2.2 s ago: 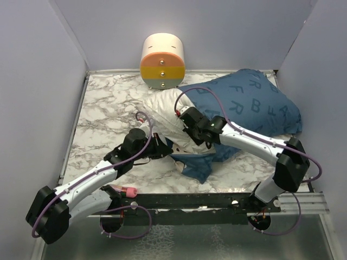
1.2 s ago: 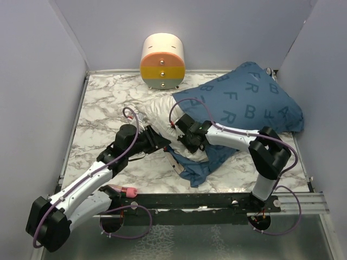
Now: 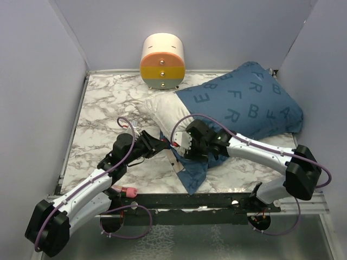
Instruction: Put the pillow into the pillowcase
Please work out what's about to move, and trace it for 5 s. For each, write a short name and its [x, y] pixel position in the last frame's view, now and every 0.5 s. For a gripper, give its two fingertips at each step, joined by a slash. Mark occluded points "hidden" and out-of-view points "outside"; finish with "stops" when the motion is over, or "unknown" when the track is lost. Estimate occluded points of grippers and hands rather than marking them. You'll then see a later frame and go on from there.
white pillow: [223, 108] [228, 102] [228, 102] [228, 102] [228, 102] [228, 102] [228, 102] [224, 104] [218, 107] [214, 108] [214, 110]
blue lettered pillowcase: [236, 110] [239, 108] [239, 108] [239, 108] [239, 108] [239, 108] [239, 108] [236, 109] [232, 111] [229, 112] [229, 112]
robot's left gripper: [166, 145]/[168, 143] [171, 142]/[174, 140] [179, 131]/[179, 131] [175, 133]/[176, 133] [178, 137]/[182, 134] [178, 139]/[187, 129] [184, 132]/[188, 125] [181, 137]/[181, 137] [160, 136]/[160, 136] [164, 132]/[164, 132] [164, 135]/[164, 135]
robot's right gripper: [198, 154]/[200, 138] [197, 125]/[198, 124] [198, 127]/[199, 126] [198, 126]/[199, 125] [198, 126]/[199, 125] [198, 125]/[199, 124] [197, 125]/[198, 124] [199, 126]/[200, 126] [192, 130]/[193, 130] [175, 129]/[180, 119] [158, 126]/[167, 116]

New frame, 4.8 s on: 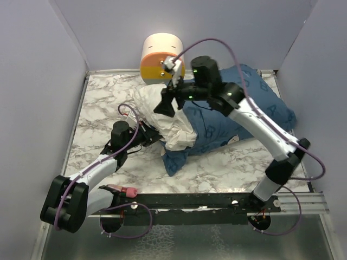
robot's left gripper: [165, 134]/[165, 134] [163, 139]/[163, 139] [155, 144]/[155, 144] [149, 153]/[151, 150] [152, 134]/[155, 131] [162, 147]/[166, 143] [160, 152]/[165, 148] [162, 147]/[166, 144] [161, 145]/[166, 142] [160, 138]/[164, 134] [169, 133]/[170, 131]
robot's right gripper: [155, 109]/[163, 96] [169, 123]/[170, 122] [186, 125]/[187, 124] [180, 132]/[181, 131] [181, 134]/[182, 133] [180, 134]/[181, 133] [179, 132]/[180, 131] [167, 127]/[169, 123] [167, 143]/[178, 129] [179, 131]/[180, 130] [179, 126]/[179, 125]

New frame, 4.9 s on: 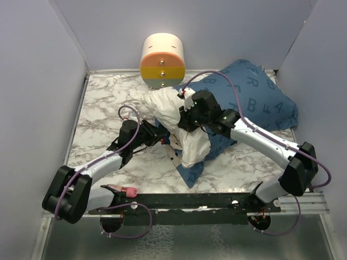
robot's left gripper: [166, 134]/[167, 131] [175, 138]/[176, 137] [174, 142]/[177, 139] [179, 141]/[181, 138] [182, 140]/[182, 140] [163, 136]/[163, 136] [163, 134]/[163, 134] [168, 130]/[168, 130] [169, 127]/[169, 127] [169, 126]/[169, 126] [166, 128]/[166, 128]
robot's right gripper: [179, 124]/[180, 124] [178, 126]/[179, 125] [178, 126]/[179, 125] [178, 126]/[179, 126] [180, 126]/[180, 125] [181, 125]/[181, 125] [179, 127]/[179, 127] [170, 138]/[176, 128] [177, 152]/[176, 129] [179, 143]/[181, 132] [183, 119]/[184, 118]

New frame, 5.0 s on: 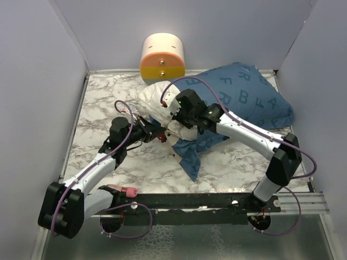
white pillow: [218, 102] [218, 103] [223, 106] [223, 104] [223, 103] [223, 102] stops
blue lettered pillowcase: [229, 109] [229, 109] [229, 111] [230, 109] [231, 107] stops
robot's left gripper: [166, 128]/[166, 128] [165, 131]/[165, 131] [164, 107]/[164, 107] [159, 133]/[160, 132] [169, 148]/[172, 146] [175, 137]/[178, 135] [179, 138]/[182, 135] [176, 139]/[182, 135] [182, 135]/[183, 134] [179, 134]/[179, 134] [175, 135]/[175, 135]
robot's right gripper: [183, 119]/[183, 118] [182, 130]/[182, 129] [183, 145]/[184, 143] [178, 147]/[185, 137] [190, 135]/[191, 134] [191, 133]/[191, 133] [191, 134]/[191, 133] [191, 134]/[191, 133] [192, 133]/[192, 132] [196, 130]/[197, 130] [197, 125]/[198, 125]

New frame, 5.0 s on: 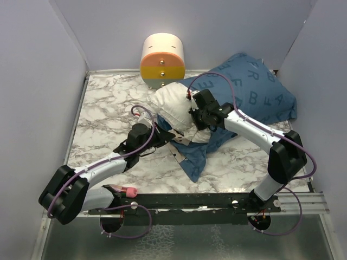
white pillow: [224, 100] [227, 99] [226, 100] [226, 100] [227, 100] [230, 100] [231, 100] [230, 102] [223, 109] [228, 110] [230, 110]
blue lettered pillowcase: [233, 105] [235, 103] [235, 103] [235, 103] [235, 103] [236, 103] [237, 103] [235, 105] [228, 111] [235, 110] [236, 110]
robot's left gripper: [175, 135]/[175, 135] [177, 136]/[177, 136] [165, 143]/[167, 141] [147, 121]/[154, 117] [153, 122]/[161, 114] [163, 123]/[171, 116] [169, 122]/[176, 116] [168, 117]/[168, 117] [148, 125]/[148, 125] [147, 118]/[147, 118] [144, 133]/[147, 131]
robot's right gripper: [197, 125]/[198, 125] [196, 131]/[196, 130] [183, 133]/[192, 125] [171, 112]/[183, 96] [162, 110]/[174, 96] [174, 99]/[175, 98] [175, 96]/[176, 96] [182, 99]/[183, 98] [185, 113]/[186, 113] [171, 117]/[180, 107] [155, 133]/[161, 113]

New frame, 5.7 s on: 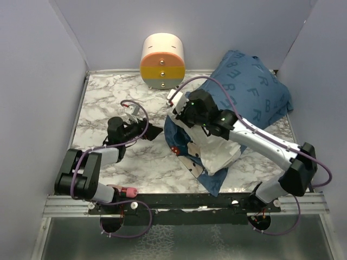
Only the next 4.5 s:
robot's left gripper: [153, 124]/[162, 128] [176, 121]/[183, 129] [188, 123]/[188, 123] [177, 128]/[177, 128] [178, 133]/[181, 134] [187, 133]/[187, 133] [170, 132]/[170, 132] [167, 132]/[167, 132] [165, 132]/[165, 132] [166, 135]/[166, 135]
robot's right gripper: [178, 116]/[179, 115] [180, 117]/[180, 116] [184, 116]/[185, 115] [184, 115]/[184, 114] [185, 114]/[186, 113] [186, 115]/[187, 115] [196, 123]/[197, 122] [191, 123]/[192, 123] [187, 128]/[193, 121] [169, 127]/[174, 117]

